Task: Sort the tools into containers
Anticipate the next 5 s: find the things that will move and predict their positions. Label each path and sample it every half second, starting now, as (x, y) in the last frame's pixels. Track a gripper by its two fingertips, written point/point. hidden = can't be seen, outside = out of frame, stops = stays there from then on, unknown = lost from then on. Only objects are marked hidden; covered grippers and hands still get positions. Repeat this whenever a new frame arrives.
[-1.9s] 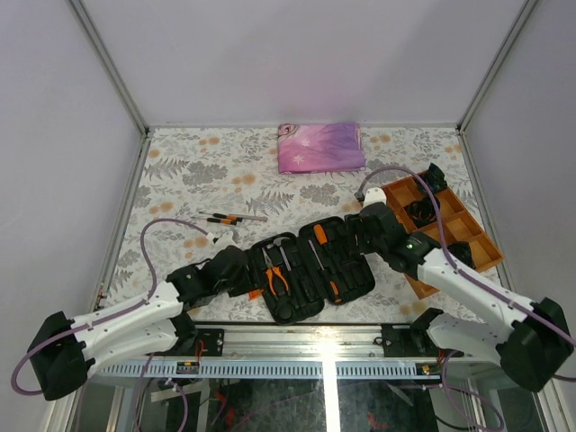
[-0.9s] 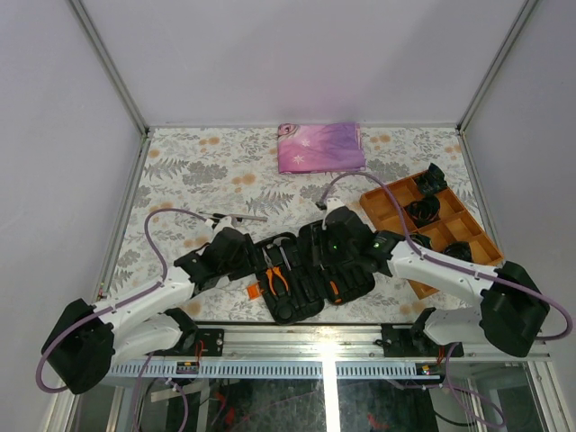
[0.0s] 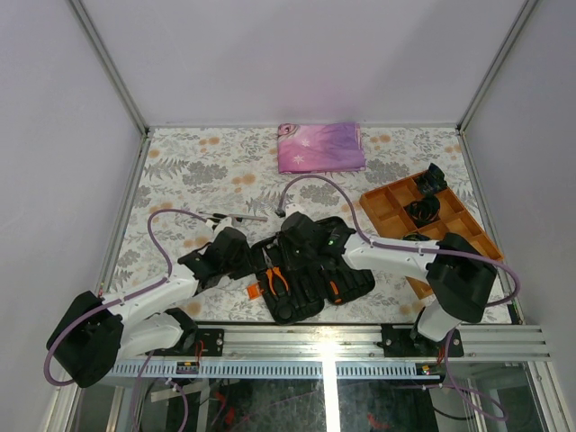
open black tool case: (311, 269) (311, 269) (311, 269) (311, 269) (311, 269) (311, 269) (311, 269) (311, 269) (310, 269) (300, 267) (296, 266)
robot's left gripper: (253, 267)/(259, 264) (254, 267)/(257, 265) (254, 267)/(257, 265) (254, 266)/(257, 265) (255, 266)/(257, 266) (255, 267)/(257, 266) (256, 267)/(258, 266) (256, 267)/(258, 266) (254, 265)/(256, 264) (241, 258)/(243, 257) (229, 246)/(238, 241)
robot's right gripper: (282, 261)/(287, 259) (286, 260)/(290, 258) (287, 263)/(290, 261) (288, 262)/(288, 262) (288, 263)/(288, 263) (288, 264)/(288, 264) (291, 267)/(291, 267) (290, 266)/(290, 266) (295, 252)/(300, 249) (337, 257)/(351, 254) (351, 257)/(367, 256)

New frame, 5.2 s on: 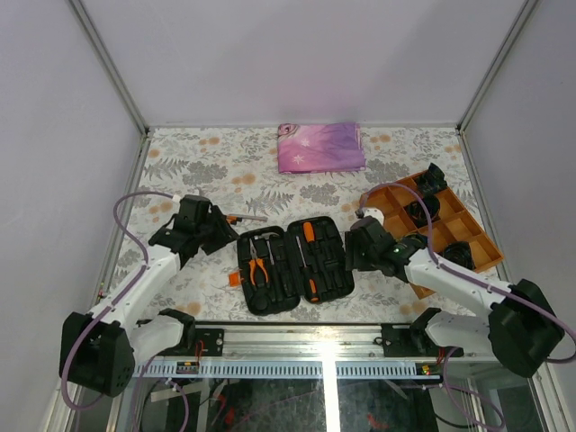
robot's left gripper: (226, 242)/(237, 236) (224, 240)/(238, 232) (221, 237)/(236, 229) (217, 233)/(234, 225) (213, 225)/(230, 217) (206, 221)/(218, 211) (197, 225)/(205, 216) (199, 223)/(205, 216) (201, 221)/(205, 215) (201, 217)/(205, 212) (200, 216)/(201, 215)
robot's right gripper: (346, 262)/(362, 261) (328, 276)/(343, 275) (334, 263)/(349, 262) (331, 266)/(347, 266) (335, 258)/(351, 258) (339, 264)/(355, 264) (339, 266)/(355, 266) stops

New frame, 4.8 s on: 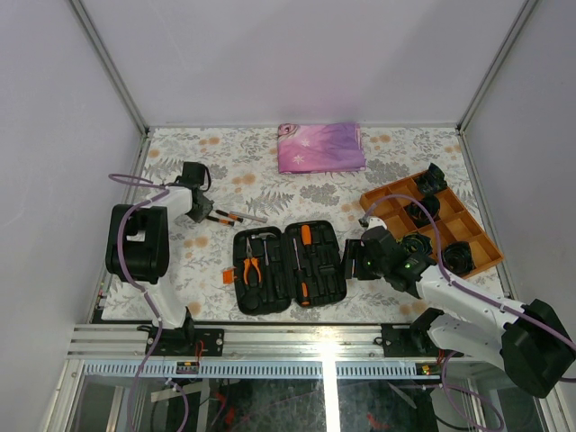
small orange and black screwdriver: (214, 219) (209, 227) (206, 231) (206, 231) (206, 231) (206, 231) (208, 231) (225, 224) (251, 225) (280, 245) (290, 243)
robot's left gripper: (200, 216)/(202, 214) (199, 220)/(199, 219) (207, 214)/(207, 214) (216, 218)/(216, 217) (196, 223)/(205, 214) (197, 231)/(205, 224) (200, 227)/(201, 226) (200, 215)/(201, 213) (243, 213)/(245, 212) (279, 234)/(280, 233) (292, 234)/(293, 233)
robot's right gripper: (338, 270)/(354, 269) (339, 269)/(355, 269) (342, 263)/(360, 262) (337, 259)/(355, 258) (336, 263)/(354, 262) (337, 266)/(355, 265) (337, 265)/(355, 265) (340, 264)/(359, 262) (336, 250)/(355, 247) (307, 255)/(321, 250) (292, 253)/(302, 250)

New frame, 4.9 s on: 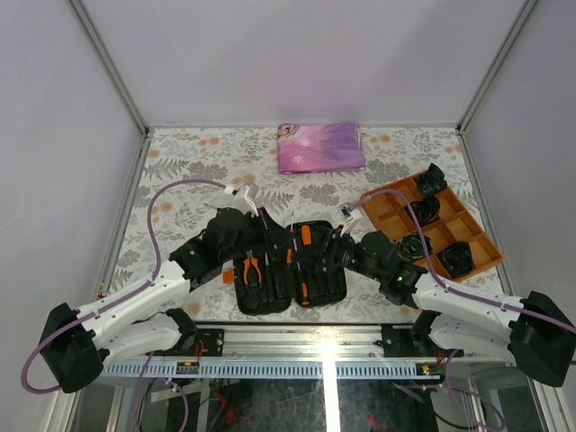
small orange and black screwdriver: (290, 243) (292, 247) (295, 243) (313, 257) (325, 269) (326, 274) (325, 276) stops
robot's left gripper: (291, 234)/(293, 233) (293, 237)/(295, 236) (290, 235)/(294, 234) (269, 238)/(280, 236) (256, 247)/(268, 244) (256, 249)/(267, 246) (255, 250)/(267, 247) (254, 251)/(266, 249) (244, 252)/(255, 248) stops
robot's right gripper: (292, 253)/(302, 250) (289, 252)/(292, 251) (294, 250)/(294, 249) (314, 258)/(315, 258) (326, 276)/(327, 276) (328, 282)/(329, 282) (325, 283)/(329, 282) (329, 281)/(335, 281) (323, 268)/(327, 268) (324, 273)/(326, 273) (323, 273)/(324, 273)

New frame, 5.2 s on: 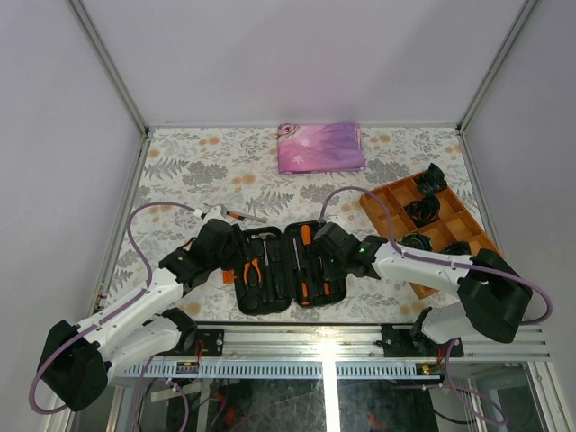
small orange and black screwdriver: (226, 212) (226, 212) (226, 212) (226, 212) (226, 212) (226, 212) (226, 212) (226, 213) (226, 213) (224, 208) (256, 207)
robot's left gripper: (244, 255)/(255, 251) (244, 255)/(254, 251) (243, 256)/(254, 252) (241, 255)/(252, 251) (224, 232)/(238, 224) (216, 217)/(232, 207) (213, 217)/(228, 207) (216, 215)/(227, 207) (221, 212)/(221, 211) (218, 203)/(219, 203) (253, 203)/(254, 203)
robot's right gripper: (324, 273)/(324, 273) (324, 274)/(324, 274) (323, 276)/(323, 276) (321, 273)/(321, 273) (314, 259)/(323, 256) (326, 272)/(336, 269) (327, 275)/(337, 273) (325, 281)/(336, 279) (326, 281)/(336, 279) (326, 280)/(337, 278) (327, 268)/(338, 266)

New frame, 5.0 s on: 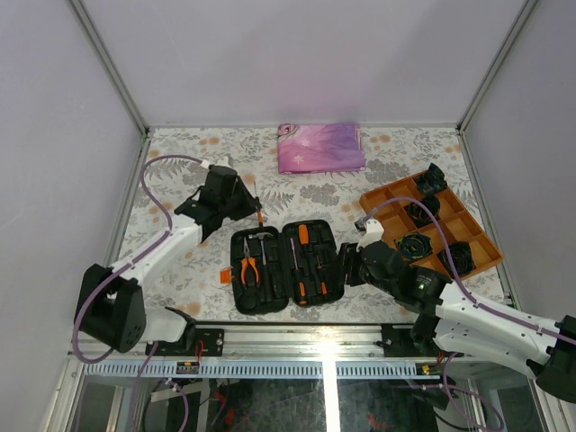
small orange and black screwdriver: (258, 207) (293, 240) (314, 255) (318, 256) (327, 260) (333, 264) (334, 266) (335, 267) (335, 270) (333, 274) (331, 274)
robot's left gripper: (256, 205)/(257, 204) (294, 238)/(295, 238) (315, 249)/(316, 249) (316, 247)/(317, 247) (303, 242)/(315, 242) (284, 245)/(299, 243) (270, 249)/(289, 246) (261, 245)/(282, 242) (248, 245)/(270, 240) stops
robot's right gripper: (326, 268)/(338, 266) (312, 264)/(322, 260) (306, 260)/(313, 258) (311, 259)/(312, 258) (326, 263)/(328, 263) (329, 276)/(331, 276) (331, 277)/(333, 277) (334, 273)/(336, 272) (336, 280)/(338, 279) (334, 282)/(336, 282) (331, 282)/(336, 281)

